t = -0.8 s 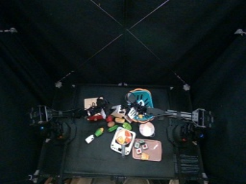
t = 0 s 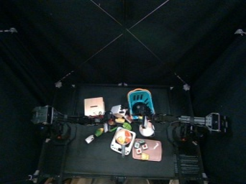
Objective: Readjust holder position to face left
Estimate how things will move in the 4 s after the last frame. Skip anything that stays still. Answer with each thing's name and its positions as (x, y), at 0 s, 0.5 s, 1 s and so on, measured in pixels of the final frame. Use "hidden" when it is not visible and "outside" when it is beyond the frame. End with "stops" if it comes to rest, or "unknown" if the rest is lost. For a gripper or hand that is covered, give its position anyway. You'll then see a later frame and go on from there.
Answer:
gray knife holder: (118, 111) (119, 110) (120, 109) (119, 107) (119, 107) (120, 107) stops
robot's left gripper: (117, 123) (117, 120) (116, 113) (114, 107) (113, 103) (116, 102) (118, 101) (120, 100) (117, 99)

